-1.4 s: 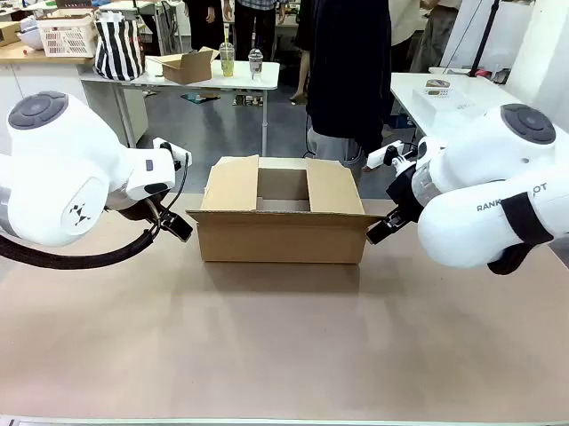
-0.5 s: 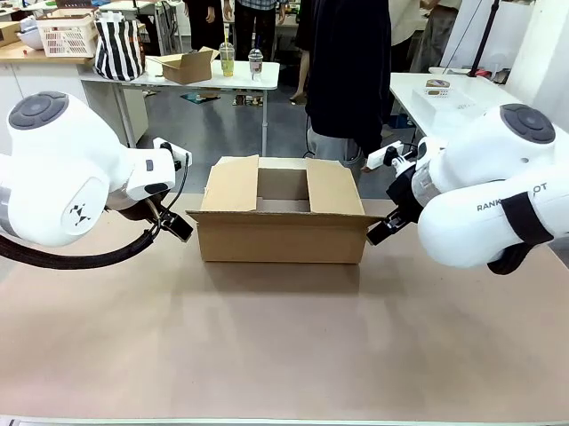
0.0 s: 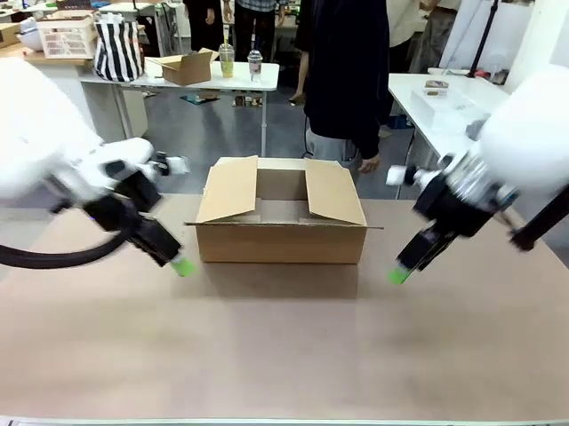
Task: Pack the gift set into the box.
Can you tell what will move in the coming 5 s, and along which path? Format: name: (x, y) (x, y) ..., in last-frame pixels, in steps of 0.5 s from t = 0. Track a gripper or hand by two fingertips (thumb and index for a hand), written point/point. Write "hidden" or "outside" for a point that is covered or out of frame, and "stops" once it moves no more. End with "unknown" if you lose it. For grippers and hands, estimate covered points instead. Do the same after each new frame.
grey CAMPUS pencil case: (502, 131) (502, 131) (502, 131) (502, 131) (502, 131) (502, 131) (514, 117) (492, 44) (448, 59) (448, 68) (445, 98)
hand on the left: (360, 170)/(368, 172) (360, 169)/(368, 172) (359, 169)/(367, 171) (364, 166)/(373, 170) (376, 160)/(388, 165) (456, 140)/(458, 149) (504, 113)/(502, 124) (480, 50)/(489, 56) (462, 56)/(466, 72) (456, 69)/(467, 78) (462, 99)/(469, 109)
hand on the right: outside outside outside outside outside outside outside outside (437, 51)/(443, 54) (436, 58)/(444, 64) (444, 76)/(453, 86)
robot's left gripper: (195, 271)/(172, 260) (103, 257)/(138, 243) (80, 198)/(118, 187) (94, 213)/(131, 200) (78, 168)/(126, 173) (156, 80)/(173, 127) (256, 121)/(228, 155) (287, 173)/(253, 186) (281, 167)/(244, 180) (265, 161)/(227, 167) (243, 173)/(208, 167)
robot's right gripper: (412, 272)/(388, 284) (445, 207)/(453, 192) (470, 184)/(499, 153) (463, 186)/(487, 159) stops

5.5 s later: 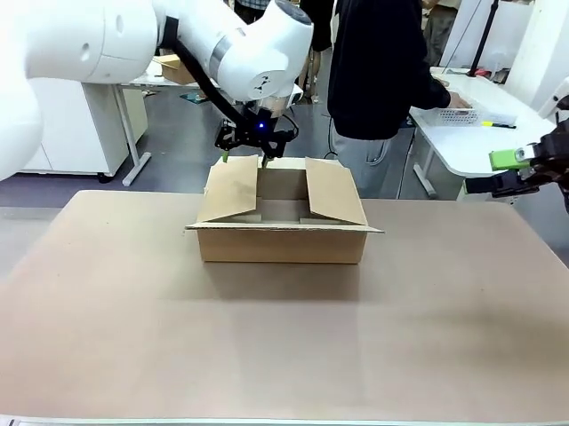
white calculator: (500, 119) (500, 119) (508, 108) (461, 35) hidden hidden (438, 105) (434, 106) (432, 107) hidden hidden
hand on the left: (462, 99)/(471, 107) (500, 108)/(518, 105) (497, 106)/(532, 91) (456, 40)/(472, 43) (453, 75)/(456, 84) (448, 87)/(448, 97) (442, 95)/(441, 106) (434, 93)/(437, 103) (436, 84)/(439, 94) outside outside
hand on the right: (441, 81)/(448, 84) outside outside (441, 33)/(444, 46) (437, 57)/(443, 63) outside outside outside (464, 77)/(474, 82) outside outside
robot's left gripper: (264, 168)/(228, 161) (269, 186)/(235, 175) (258, 185)/(223, 170) (240, 171)/(202, 154) (216, 154)/(173, 143) (180, 172)/(134, 172) (155, 196)/(117, 205) (156, 200)/(121, 210) stops
robot's right gripper: (466, 187)/(490, 159) (466, 187)/(490, 159) (466, 187)/(490, 159) (466, 187)/(490, 159) (466, 187)/(490, 159) (466, 187)/(490, 159) (466, 187)/(490, 159) (466, 187)/(491, 159) (462, 192)/(483, 160) (375, 165)/(345, 132) (351, 178)/(310, 177)

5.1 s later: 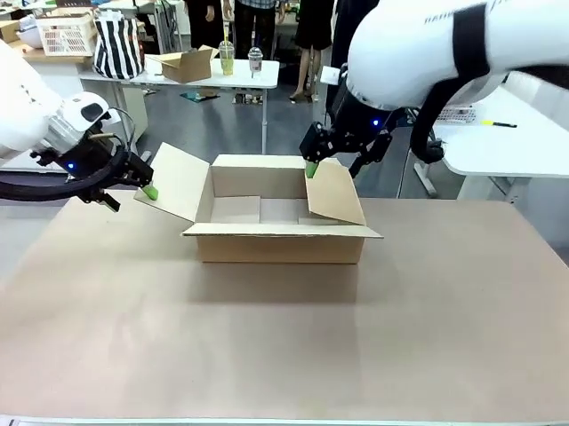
hand on the left: outside (502, 111)/(512, 115) (506, 128)/(513, 132) outside outside outside outside (369, 177)/(377, 182) outside outside outside
robot's right gripper: (351, 179)/(309, 177) (357, 191)/(312, 193) (332, 183)/(292, 190) (338, 191)/(301, 203) (354, 178)/(316, 189) (390, 178)/(349, 188) (406, 185)/(362, 191) (400, 184)/(358, 189) (417, 194)/(377, 187) (412, 208)/(379, 192) (412, 207)/(380, 190)

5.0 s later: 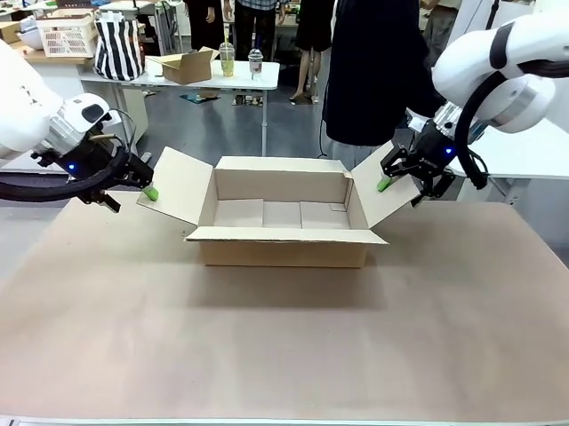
translucent perforated plastic basket: (446, 107) (443, 106) (415, 109) (370, 120) (317, 124) (300, 126) (285, 178) (284, 209) stops
grey CAMPUS pencil case: hidden hidden (419, 107) (375, 119) (321, 123) (307, 124) (295, 177) (294, 217) stops
white calculator: hidden hidden hidden (375, 114) (328, 118) (318, 122) (308, 173) (309, 207) stops
hand on the left: outside (436, 106)/(436, 118) (400, 105)/(402, 120) (332, 108)/(332, 127) (271, 110)/(269, 127) (246, 106)/(241, 122) (225, 156)/(215, 163) (228, 198)/(215, 209) (235, 193)/(212, 209) outside outside
hand on the right: outside outside (414, 89)/(424, 95) (395, 100)/(405, 109) (354, 111)/(365, 119) (349, 109)/(362, 121) (343, 159)/(355, 172) (331, 184)/(345, 204) (326, 171)/(343, 194) outside outside

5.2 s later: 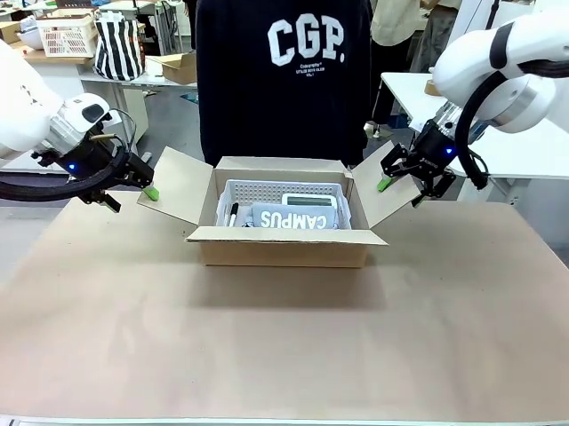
hand on the left: outside outside outside outside outside outside outside (194, 160)/(184, 175) (223, 174)/(207, 187) (223, 173)/(207, 187) (236, 185)/(222, 199)
hand on the right: outside outside outside outside outside (361, 189)/(366, 197) (362, 178)/(366, 187) (360, 170)/(364, 178) (345, 179)/(350, 184) (342, 175)/(361, 186) (326, 179)/(346, 190)
robot's left gripper: (155, 198)/(120, 209) (155, 198)/(120, 209) (156, 198)/(120, 208) (138, 108)/(120, 126) (75, 140)/(98, 169) (71, 138)/(95, 165) stops
robot's right gripper: (412, 207)/(380, 190) (412, 207)/(380, 190) (412, 206)/(380, 189) (447, 126)/(437, 84) (476, 173)/(486, 117) (489, 161)/(504, 101) stops

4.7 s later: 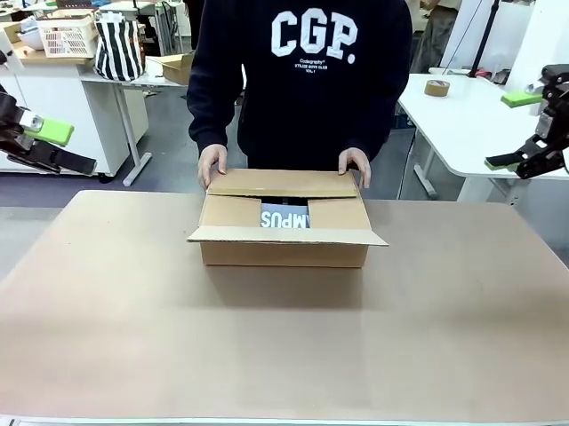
brown cardboard box: (284, 220) (284, 220) (284, 220) (284, 220) (284, 220) (284, 220) (284, 220) (279, 224) (276, 225) (278, 236) (283, 264)
hand on the left: (223, 172)/(207, 186) (245, 194)/(233, 207) (236, 225)/(262, 249) (288, 179)/(284, 195) (288, 200)/(280, 207) (235, 185)/(222, 199) (267, 202)/(245, 233) (270, 178)/(241, 197) (267, 161)/(244, 169) (274, 173)/(259, 181) (274, 193)/(258, 202)
hand on the right: (341, 173)/(365, 186) (315, 183)/(334, 192) (305, 187)/(321, 194) (306, 185)/(321, 193) (305, 187)/(321, 194) (305, 186)/(321, 193) (306, 186)/(322, 193) (307, 180)/(319, 195) (302, 161)/(308, 170) (298, 177)/(317, 185) (300, 197)/(320, 206)

